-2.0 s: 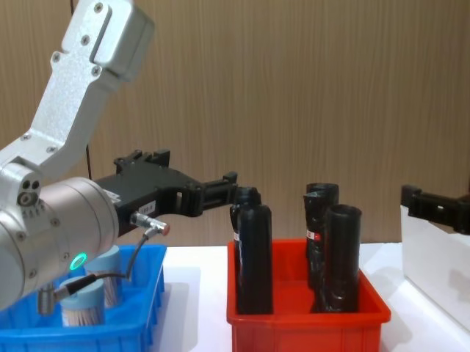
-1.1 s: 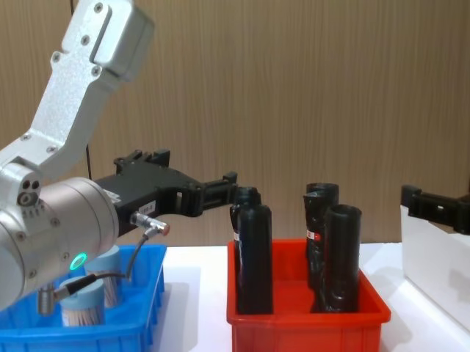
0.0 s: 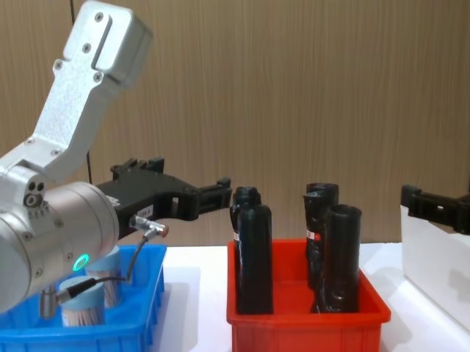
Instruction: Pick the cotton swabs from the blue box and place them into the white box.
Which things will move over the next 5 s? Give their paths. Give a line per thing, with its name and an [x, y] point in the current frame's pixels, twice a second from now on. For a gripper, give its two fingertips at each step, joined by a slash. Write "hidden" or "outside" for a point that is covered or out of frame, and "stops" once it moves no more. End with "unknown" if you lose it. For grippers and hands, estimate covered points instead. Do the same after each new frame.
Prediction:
cotton swab jar with blue lid: [82, 307] [82, 307] [82, 307] [82, 307] [82, 307] [82, 307] [82, 307] [83, 307] [83, 307] [95, 287] [115, 253]
left gripper: [159, 169]/[227, 192] [140, 184]/[207, 204] [95, 199]/[164, 210] [56, 221]/[126, 222] [48, 241]/[119, 238] [51, 259]/[121, 256] [57, 273]/[121, 270] [67, 279]/[119, 280] [77, 286]/[117, 291] [93, 268]/[126, 274] [111, 233]/[142, 238]

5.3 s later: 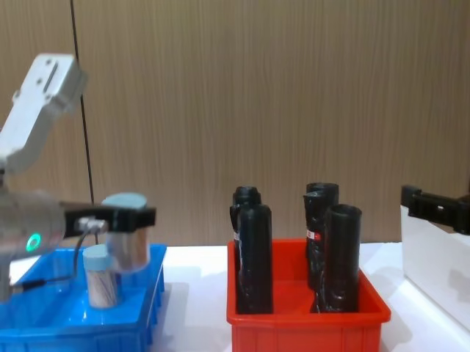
cotton swab jar with blue lid: [127, 232] [184, 186] [248, 150] [278, 140] [305, 131] [309, 129] stops
left gripper: [122, 212]/[152, 217] [180, 164]/[209, 169] [250, 126]/[272, 130] [281, 116]/[302, 117] [308, 106]/[328, 106] [313, 105]/[332, 104] stops
right gripper: [406, 197]/[469, 184] [406, 197]/[469, 184] [406, 197]/[469, 184] [406, 197]/[469, 184] [406, 197]/[469, 184] [400, 201]/[467, 184] [386, 199]/[448, 179] [365, 190]/[425, 172] [342, 181]/[398, 164] [320, 171]/[374, 155] [306, 165]/[359, 150]

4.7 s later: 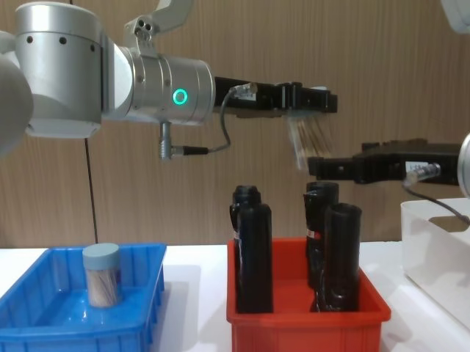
cotton swab jar with blue lid: [311, 128] [311, 128] [311, 128] [311, 128] [313, 125] [315, 122] [318, 120] [334, 122] [372, 130] [426, 134] [462, 137]
left gripper: [314, 104]/[333, 103] [314, 104]/[333, 103] [314, 104]/[333, 103] [314, 104]/[333, 103] [314, 104]/[333, 103] [306, 104]/[336, 102] [292, 105]/[340, 102] stops
right gripper: [312, 166]/[366, 151] [302, 164]/[354, 149] [296, 165]/[348, 150] [295, 164]/[343, 150] [298, 160]/[333, 148] [300, 157]/[328, 146] [302, 155]/[330, 144] [318, 157]/[347, 146] [358, 163]/[388, 152] [412, 167]/[444, 156] outside

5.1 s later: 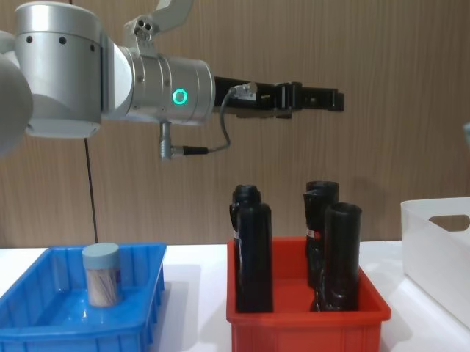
left gripper: [289, 105]/[341, 101] [289, 105]/[341, 101] [289, 105]/[341, 101] [289, 105]/[341, 101] [289, 105]/[341, 101] [289, 105]/[341, 101] [289, 105]/[341, 101] [280, 112]/[332, 110] [256, 128]/[309, 132] [232, 145]/[287, 154] [202, 154]/[263, 171]
right gripper: outside outside outside outside outside outside outside outside outside [445, 194]/[469, 182] [424, 195]/[469, 183]

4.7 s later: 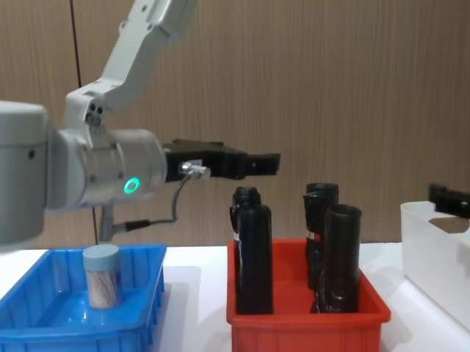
left gripper: [219, 151]/[276, 164] [191, 156]/[254, 177] [168, 161]/[235, 187] stops
right gripper: [433, 194]/[469, 183] [418, 196]/[469, 183] [406, 197]/[469, 184] [406, 197]/[469, 184] [406, 197]/[469, 184] [406, 198]/[469, 185] [403, 206]/[465, 193] [387, 215]/[444, 201] [363, 219]/[413, 204] [342, 223]/[386, 208] [338, 223]/[380, 210]

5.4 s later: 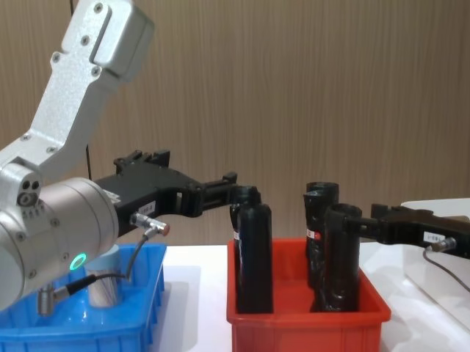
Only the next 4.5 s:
black trash bag roll: [341, 263] [341, 263] [341, 263] [341, 263] [343, 261] [366, 215] [389, 169] [435, 146] hidden hidden
right gripper: [334, 224]/[375, 212] [331, 223]/[372, 213] [327, 223]/[366, 214] [318, 230]/[349, 219] [315, 225]/[342, 218] [342, 176]/[368, 171] [368, 127]/[395, 124] [418, 100]/[444, 99] outside outside

